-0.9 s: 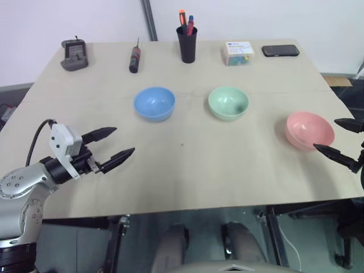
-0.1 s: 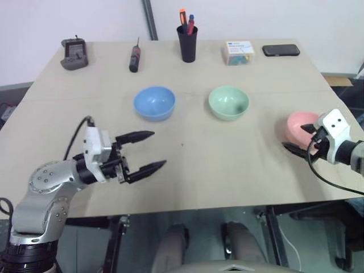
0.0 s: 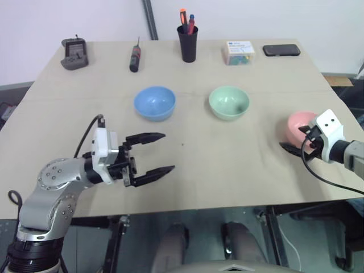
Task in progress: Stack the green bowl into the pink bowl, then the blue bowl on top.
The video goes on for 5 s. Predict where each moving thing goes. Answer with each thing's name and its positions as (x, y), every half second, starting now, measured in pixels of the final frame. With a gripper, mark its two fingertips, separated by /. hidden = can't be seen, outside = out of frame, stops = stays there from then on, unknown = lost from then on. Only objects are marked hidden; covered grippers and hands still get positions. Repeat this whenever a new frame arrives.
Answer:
pink bowl: (309, 131) (269, 137) (229, 143) (218, 139) (215, 137) (214, 137) (214, 137) (216, 137) stops
green bowl: (229, 103) (229, 103) (229, 103) (229, 103) (227, 103) (230, 100) (241, 83) (222, 119) (218, 133) stops
left gripper: (166, 135)/(175, 166) (167, 132)/(178, 163) (169, 130)/(180, 160) (166, 129)/(179, 158) (166, 126)/(179, 155) (162, 127)/(177, 156) (162, 125)/(177, 153) (156, 120)/(173, 145) (129, 111)/(151, 128) (147, 110)/(164, 126) (160, 112)/(166, 119)
right gripper: (298, 129)/(279, 143) (260, 142)/(249, 153) (222, 156)/(218, 163) (215, 136)/(211, 159) (232, 105)/(229, 132) (230, 108)/(229, 119) (234, 101)/(233, 106) (219, 126)/(220, 138) (226, 107)/(219, 134) (235, 98)/(222, 127) (242, 100)/(228, 128)

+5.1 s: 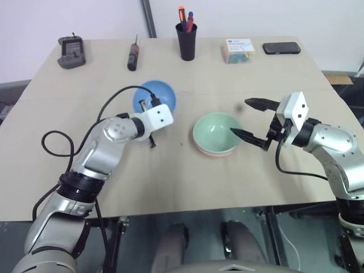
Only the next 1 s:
blue bowl: (155, 100) (212, 89) (218, 124)
left gripper: (162, 112)/(166, 118) (215, 110)/(219, 117) (215, 101)/(219, 129)
right gripper: (244, 101)/(230, 129) (279, 120)/(260, 144) (301, 124)/(280, 152)

